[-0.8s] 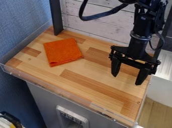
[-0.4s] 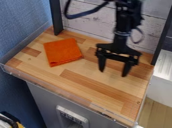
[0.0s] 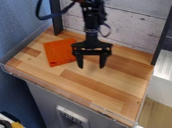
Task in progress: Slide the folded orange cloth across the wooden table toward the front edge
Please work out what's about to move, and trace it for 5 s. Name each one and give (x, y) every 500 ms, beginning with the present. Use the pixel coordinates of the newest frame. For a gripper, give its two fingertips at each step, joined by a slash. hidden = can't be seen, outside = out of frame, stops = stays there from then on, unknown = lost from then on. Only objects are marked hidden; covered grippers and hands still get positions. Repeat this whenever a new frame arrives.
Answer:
folded orange cloth: (62, 52) (62, 52) (62, 52) (62, 52) (62, 52) (63, 52) (64, 53) (65, 55) (65, 61) (65, 67) (65, 71)
black robot gripper: (81, 68)/(101, 68) (64, 60)/(83, 56) (56, 57)/(74, 52) (54, 53)/(71, 49) (59, 51)/(76, 48) (68, 51)/(76, 49) (74, 53)/(76, 52) (75, 58)/(77, 57) (74, 65)/(77, 65) (74, 73)/(76, 74) (73, 78)/(76, 79)

